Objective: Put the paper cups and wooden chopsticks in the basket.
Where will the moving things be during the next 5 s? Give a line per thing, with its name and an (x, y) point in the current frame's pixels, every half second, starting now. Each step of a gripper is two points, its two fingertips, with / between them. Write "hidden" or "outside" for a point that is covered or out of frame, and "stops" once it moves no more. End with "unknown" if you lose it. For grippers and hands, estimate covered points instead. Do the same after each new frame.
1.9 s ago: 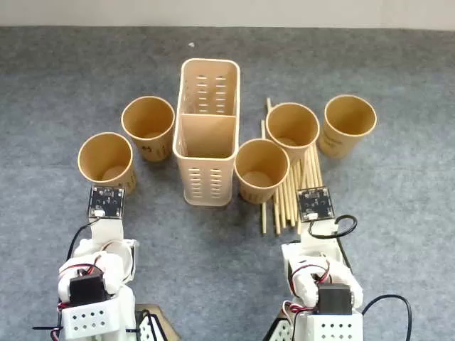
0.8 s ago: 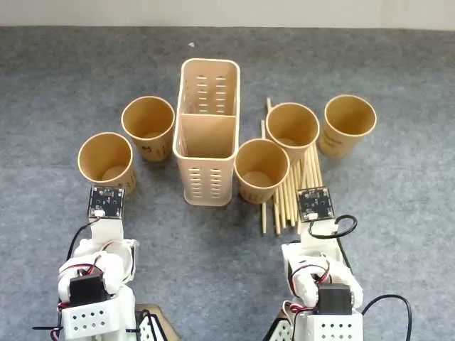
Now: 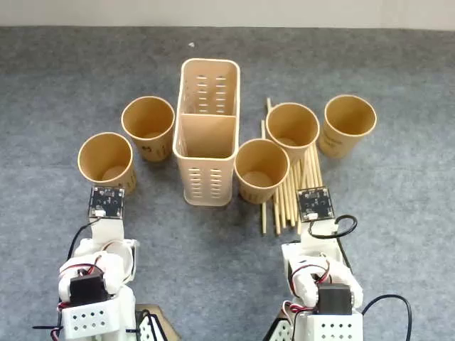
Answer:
brown paper cup: (107, 164) (107, 164) (107, 164) (107, 164) (107, 164) (107, 164) (107, 164) (107, 164) (107, 164) (93, 148) (126, 77)
brown paper cup: (347, 126) (347, 126) (347, 126) (347, 126) (347, 126) (347, 126) (343, 126) (346, 127) (343, 126) (336, 128) (336, 93)
left gripper: (114, 231)/(122, 231) (114, 226)/(122, 227) (43, 186)/(54, 188) (21, 114)/(39, 117) (55, 131)/(77, 128) (70, 156)/(100, 156) (74, 160)/(105, 160) (77, 166)/(109, 166) (87, 172)/(96, 173) (71, 151)/(80, 151) (96, 84)/(106, 85)
right gripper: (301, 231)/(310, 230) (313, 215)/(321, 215) (334, 212)/(344, 212) (355, 169)/(367, 170) (358, 142)/(377, 145) (353, 126)/(377, 131) (349, 128)/(373, 132) (344, 136)/(367, 141) (343, 141)/(361, 143) (346, 136)/(354, 138) (354, 102)/(363, 104)

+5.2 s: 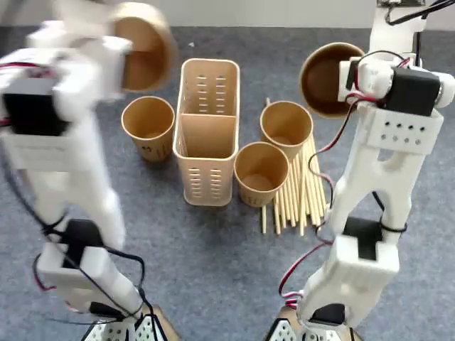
brown paper cup: (139, 48) (213, 97) (206, 92) (206, 91) (209, 92) stops
brown paper cup: (336, 80) (302, 102) (279, 104) (256, 96) (233, 86) (221, 82) (217, 82) (213, 83) stops
brown paper cup: (286, 131) (286, 131) (286, 131) (286, 131) (286, 131) (286, 131) (286, 131) (286, 131) (285, 131) (283, 131) (277, 128)
left gripper: (107, 57)/(116, 58) (189, 96)/(196, 98) (174, 87)/(196, 85) (126, 71)/(155, 66) (71, 53)/(104, 46) (56, 59)/(91, 52) (68, 81)/(102, 75) (80, 103)/(113, 97) (86, 113)/(118, 106) (88, 113)/(119, 104) (93, 102)/(127, 95)
right gripper: (357, 89)/(366, 90) (325, 105)/(334, 105) (302, 105)/(311, 104) (278, 98)/(286, 96) (253, 89)/(262, 87) (254, 93)/(266, 91) (273, 106)/(290, 105) (291, 118)/(315, 118) (295, 128)/(319, 128) (288, 136)/(312, 136) (287, 136)/(299, 136)

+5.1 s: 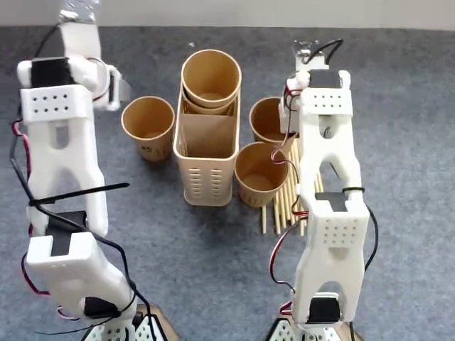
brown paper cup: (149, 128) (149, 96) (149, 64) (162, 45) (213, 70) (213, 71) (210, 77) (208, 81) stops
brown paper cup: (275, 128) (286, 105) (296, 81) (301, 65) (286, 78) (272, 80) (243, 71) (221, 65) (213, 70) (210, 76) (210, 80)
left gripper: (94, 99)/(129, 92) (102, 80)/(128, 76) (111, 60)/(127, 59) (132, 49)/(140, 52) (187, 72)/(199, 75) (165, 72)/(198, 76) (94, 65)/(127, 60) (39, 62)/(74, 50) (42, 66)/(78, 54) stops
right gripper: (287, 135)/(296, 135) (302, 110)/(311, 110) (317, 85)/(326, 85) (326, 67)/(336, 67) (312, 76)/(322, 75) (297, 78)/(306, 76) (265, 73)/(274, 71) (240, 69)/(250, 67) (232, 55)/(252, 54) (225, 70)/(251, 66) (233, 72)/(262, 68)

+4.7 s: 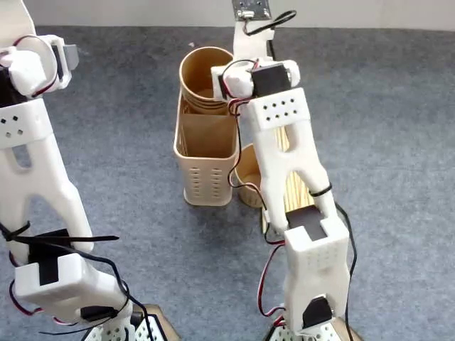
brown paper cup: (210, 80) (210, 80) (210, 80) (209, 80) (209, 80) (208, 80) (201, 79) (213, 79) stops
brown paper cup: (261, 174) (261, 174) (261, 174) (261, 136) (261, 99) (261, 61) (209, 59) (213, 64) (211, 72) (212, 77) (213, 77)
left gripper: (43, 67)/(78, 55) (43, 67)/(78, 55) (43, 67)/(78, 55) (46, 72)/(81, 61) (48, 76)/(84, 66) (51, 81)/(87, 72) (46, 81)/(80, 72) (47, 84)/(82, 76) (52, 95)/(87, 87) (50, 116)/(89, 110) (78, 152)/(117, 148)
right gripper: (223, 85)/(249, 80) (240, 64)/(270, 60) (277, 163)/(301, 155) (280, 130)/(300, 123) (283, 96)/(298, 92) (287, 63)/(296, 60) (233, 61)/(243, 58) (220, 63)/(244, 58) (223, 74)/(249, 68) (230, 83)/(256, 77) (248, 81)/(277, 75)

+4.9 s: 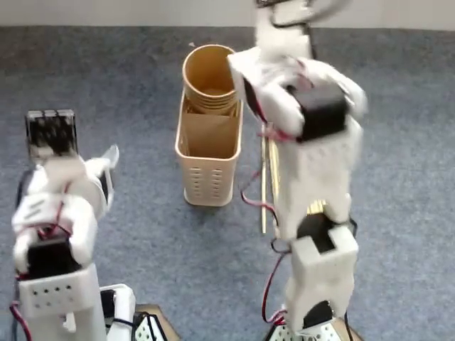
wooden chopstick: (303, 169) (303, 169) (303, 169) (301, 168) (300, 168) (300, 167) (300, 163) (300, 163) (301, 165) (302, 158) (297, 127)
wooden chopstick: (306, 165) (306, 165) (306, 165) (304, 165) (302, 165) (301, 164) (301, 163) (301, 162) (302, 162) (303, 157) (298, 145)
left gripper: (75, 149)/(116, 146) (87, 161)/(123, 157) (91, 167)/(126, 162) (91, 167)/(126, 163) (91, 167)/(126, 163) (93, 167)/(128, 163) (95, 167)/(129, 163) (95, 167)/(129, 163) (95, 167)/(129, 163) (95, 167)/(129, 163) (98, 167)/(132, 164)
right gripper: (240, 67)/(270, 61) (277, 137)/(304, 129) (290, 170)/(315, 163) (289, 174)/(311, 169) (289, 172)/(307, 169) (290, 168)/(305, 165) (292, 165)/(304, 163) (292, 165)/(303, 162) (292, 165)/(303, 162) (297, 159)/(306, 157) (294, 129)/(303, 128)

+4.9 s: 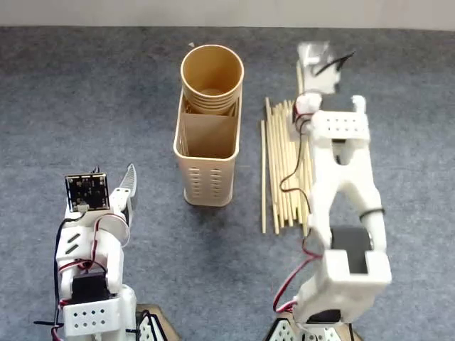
wooden chopstick: (305, 135) (267, 96) (229, 56) (226, 71) (233, 99) (230, 136) stops
wooden chopstick: (307, 139) (264, 168) (221, 196) (233, 185) (260, 165) stops
wooden chopstick: (310, 163) (310, 163) (310, 163) (310, 163) (310, 163) (310, 163) (310, 163) (310, 163) (314, 162) (318, 162) (321, 161)
right gripper: (301, 139)/(310, 138) (263, 88)/(273, 86) (224, 36)/(236, 35) (221, 62)/(235, 61) (227, 108)/(242, 107) (264, 101)/(276, 94) (302, 147)/(317, 145) (300, 174)/(318, 172) (306, 173)/(323, 172) (311, 170)/(327, 170) (314, 170)/(328, 170)

